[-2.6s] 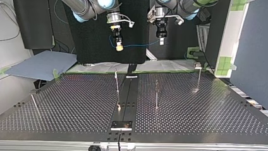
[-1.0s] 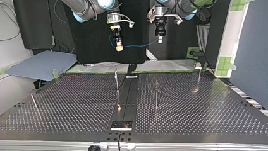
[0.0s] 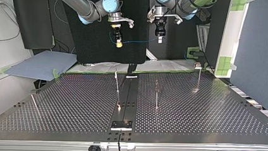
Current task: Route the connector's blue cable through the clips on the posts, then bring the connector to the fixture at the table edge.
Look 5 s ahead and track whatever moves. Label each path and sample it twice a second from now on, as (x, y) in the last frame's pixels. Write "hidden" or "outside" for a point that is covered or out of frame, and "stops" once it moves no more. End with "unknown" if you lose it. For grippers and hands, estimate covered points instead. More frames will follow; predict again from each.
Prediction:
blue cable with connector: (137, 42) (136, 46) (135, 51) (135, 59) (136, 65) (139, 71) (142, 77) (145, 81) (144, 82) (143, 80) (142, 81)
robot's left gripper: (160, 42) (156, 44) (158, 50) (160, 61) (163, 68) (168, 74) (175, 82) (181, 89) (179, 87) (177, 87) (177, 89)
robot's right gripper: (119, 44) (119, 47) (118, 53) (115, 61) (113, 66) (112, 73) (114, 77) (114, 79) (113, 78) (111, 79) (109, 80)

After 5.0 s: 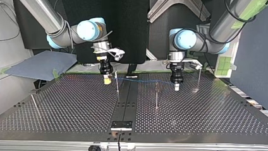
blue cable with connector: (142, 81) (142, 80) (140, 81) (139, 86) (139, 86) (139, 85) (138, 85) stops
robot's left gripper: (177, 89) (176, 94) (175, 95) (175, 99) (176, 98) (175, 95) (170, 90) (166, 84) (163, 81) (162, 80) (162, 79)
robot's right gripper: (109, 80) (107, 81) (103, 82) (101, 85) (101, 86) (101, 85) stops

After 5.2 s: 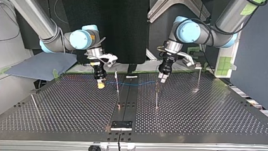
robot's left gripper: (162, 79) (161, 79) (161, 79) (159, 78) (151, 79) (140, 76) (135, 78) (143, 83) (149, 85) (148, 84) (147, 87)

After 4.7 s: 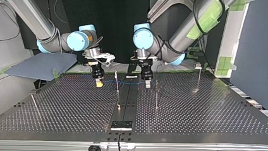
blue cable with connector: (135, 83) (135, 83) (135, 83) (136, 83) (136, 81) (136, 75) (135, 71) (135, 67) (134, 65) stops
robot's left gripper: (148, 84) (147, 87) (148, 87) (147, 87) (145, 84) (141, 78) (138, 74) (136, 70) (135, 68) (134, 67) (134, 66)
robot's right gripper: (101, 82) (101, 83) (101, 82) (101, 82) (101, 81) (100, 78) (99, 73) (98, 68) (95, 66) (92, 63) (94, 62)

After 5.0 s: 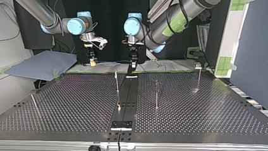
blue cable with connector: (134, 64) (134, 63) (133, 63) (131, 65) (130, 66) (129, 67) (128, 68) (128, 70) (128, 73) (127, 75) (127, 77)
robot's left gripper: (134, 66) (133, 65) (132, 65) (130, 66) (128, 67) (128, 68) (127, 70) (127, 72) (128, 75) (127, 77) (128, 80)
robot's right gripper: (94, 62) (94, 62) (93, 64) (89, 65) (87, 66) (85, 67) (84, 68) (83, 69) (82, 70) (81, 72) (80, 74)

